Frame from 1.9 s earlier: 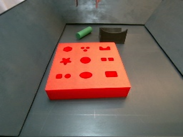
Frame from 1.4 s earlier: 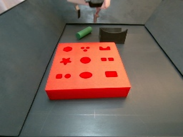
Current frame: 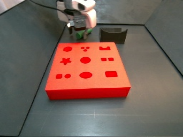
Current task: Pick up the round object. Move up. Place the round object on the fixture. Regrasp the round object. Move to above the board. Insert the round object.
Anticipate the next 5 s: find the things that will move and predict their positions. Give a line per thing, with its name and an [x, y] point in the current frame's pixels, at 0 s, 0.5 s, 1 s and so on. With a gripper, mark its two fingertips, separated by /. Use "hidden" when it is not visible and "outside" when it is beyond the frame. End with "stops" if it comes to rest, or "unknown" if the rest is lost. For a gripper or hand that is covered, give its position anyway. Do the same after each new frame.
green cylinder: [84, 33] [84, 33] [82, 32] [82, 33] [83, 31] [83, 23] [83, 15] [81, 3] [82, 0] [89, 0] [97, 0]
gripper: [85, 38]/[72, 34] [85, 38]/[73, 35] [82, 38]/[76, 36] [82, 38]/[77, 37] [83, 37]/[77, 35] [84, 29]/[77, 27] [84, 20]/[77, 19] [83, 8]/[76, 7] [86, 1]/[78, 1] outside outside

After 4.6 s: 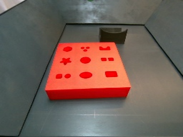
green cylinder: [90, 0] [99, 0] [107, 1] [112, 3] [114, 6] [113, 15] [112, 27] [112, 29] stops
gripper: outside outside [112, 3]/[103, 4] [119, 3]/[110, 4] [121, 3]/[112, 4] [120, 14]/[111, 15] [119, 28]/[111, 28] [119, 30]/[111, 29] [126, 23]/[108, 23] [129, 8]/[109, 8] [132, 1]/outside

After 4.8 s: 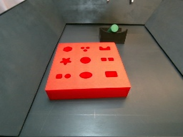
gripper: [131, 3]/[111, 2] [132, 1]/outside [131, 1]/outside [130, 1]/outside outside outside outside [124, 10]/[105, 9] [121, 23]/[104, 23] [121, 31]/[105, 31] [118, 31]/[108, 31]

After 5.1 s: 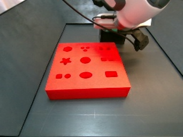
green cylinder: [112, 31] [111, 18] [110, 5] hidden hidden hidden hidden hidden hidden hidden hidden
gripper: [116, 30]/[109, 30] [115, 19]/[108, 20] [115, 5]/[107, 5] outside outside outside outside outside outside outside outside

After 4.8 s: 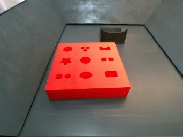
green cylinder: hidden [83, 0] [82, 3] [83, 21] [84, 36] [84, 43] [85, 45] [84, 46] [85, 48] [85, 54] [85, 60]
gripper: outside outside outside [92, 18]/[76, 16] [92, 36]/[79, 35] [92, 42]/[79, 41] [92, 43]/[80, 42] [91, 45]/[79, 44] [93, 46]/[81, 45] [92, 52]/[81, 51] [92, 60]/[81, 59]

